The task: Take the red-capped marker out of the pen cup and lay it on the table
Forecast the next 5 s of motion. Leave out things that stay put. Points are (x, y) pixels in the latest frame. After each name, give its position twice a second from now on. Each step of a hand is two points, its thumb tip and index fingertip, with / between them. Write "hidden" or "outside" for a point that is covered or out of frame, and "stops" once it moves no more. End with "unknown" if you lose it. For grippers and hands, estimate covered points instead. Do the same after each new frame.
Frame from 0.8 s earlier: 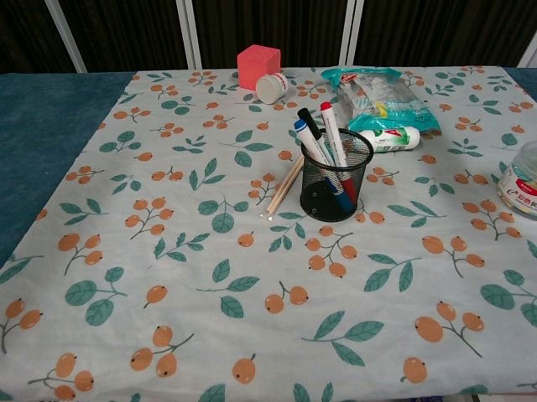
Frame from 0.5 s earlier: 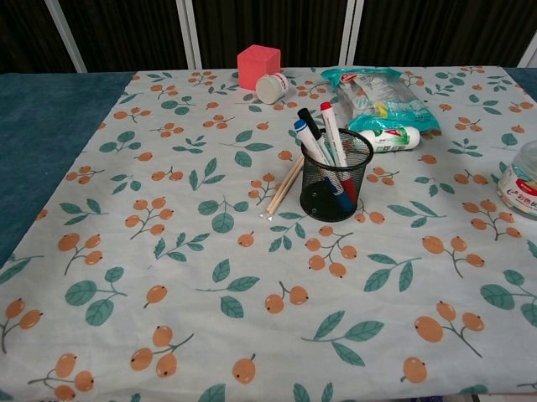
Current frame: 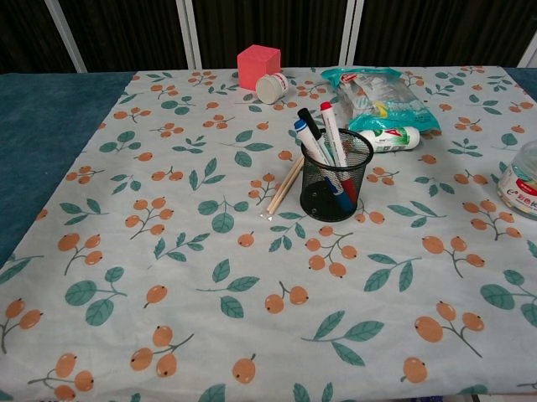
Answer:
red-capped white marker: (340, 155) (340, 155) (340, 155) (340, 155) (340, 155) (340, 155) (340, 155) (340, 155) (341, 153) (339, 141) (356, 85)
black five-fingered robot hand: outside (503, 49)/(495, 10) (429, 89)/(418, 62) (369, 113)/(357, 84) (343, 120)/(332, 95) (330, 116)/(322, 101) (327, 118)/(320, 107) (328, 120)/(322, 111) (329, 119)/(324, 109) (328, 106)/(326, 95) (358, 40)/(355, 35)

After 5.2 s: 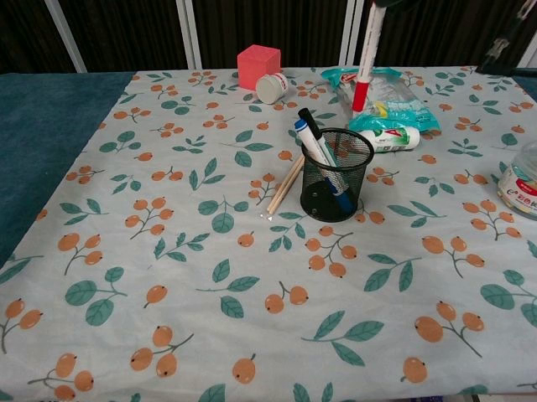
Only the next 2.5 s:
red-capped white marker: (368, 53) (461, 88) (465, 162) (439, 188) (431, 196) (431, 196)
black five-fingered robot hand: (378, 2)/(374, 0) (470, 44)/(468, 33) (471, 122)/(466, 112) (456, 145)/(434, 103) (452, 97)/(435, 43) outside

